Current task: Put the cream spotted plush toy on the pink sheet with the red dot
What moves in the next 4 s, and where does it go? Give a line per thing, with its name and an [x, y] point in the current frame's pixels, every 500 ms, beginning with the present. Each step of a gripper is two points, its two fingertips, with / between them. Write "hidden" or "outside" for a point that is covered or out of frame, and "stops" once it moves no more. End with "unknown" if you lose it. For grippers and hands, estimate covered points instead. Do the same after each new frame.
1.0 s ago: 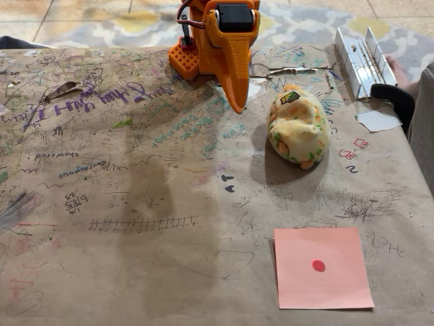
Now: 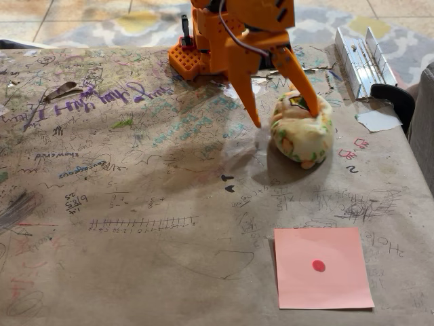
cream spotted plush toy: [302, 128] [305, 132] [297, 93] hidden hidden hidden hidden [335, 264] [335, 264]
gripper: [264, 128]/[301, 127] [290, 137]/[293, 137] [298, 82]/[298, 81] outside outside outside outside [328, 103]/[364, 90] [274, 83]/[275, 81]

